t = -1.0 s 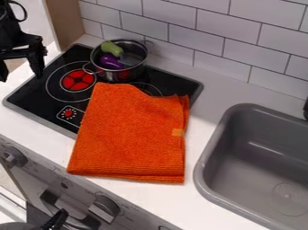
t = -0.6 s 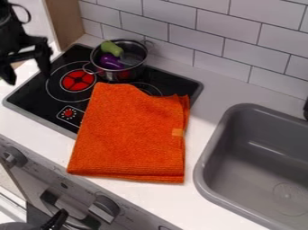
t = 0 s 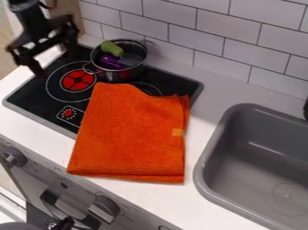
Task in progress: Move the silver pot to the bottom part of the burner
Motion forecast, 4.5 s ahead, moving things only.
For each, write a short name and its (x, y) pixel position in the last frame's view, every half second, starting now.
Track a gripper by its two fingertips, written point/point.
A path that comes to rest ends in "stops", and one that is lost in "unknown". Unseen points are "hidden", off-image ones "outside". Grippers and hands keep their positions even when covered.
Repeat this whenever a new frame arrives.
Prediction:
silver pot: (119, 60) (119, 60) (119, 60) (119, 60) (123, 59) (122, 54) (77, 56) (39, 79) (36, 88) (37, 90)
green-handled spatula: (119, 53) (119, 53) (119, 53) (119, 53) (123, 52) (123, 46) (78, 48) (38, 71) (37, 82) (41, 83)
purple toy eggplant: (111, 62) (111, 62) hidden hidden hidden hidden (68, 53) (31, 74) (33, 83) (38, 85)
black robot gripper: (44, 78)/(73, 58) (82, 85)/(105, 61) (100, 88)/(118, 65) (111, 87)/(123, 68) (112, 81)/(117, 71) (102, 76)/(108, 66) (53, 77)/(59, 67) (9, 98)/(15, 87) (5, 109)/(14, 95) (1, 105)/(13, 83)

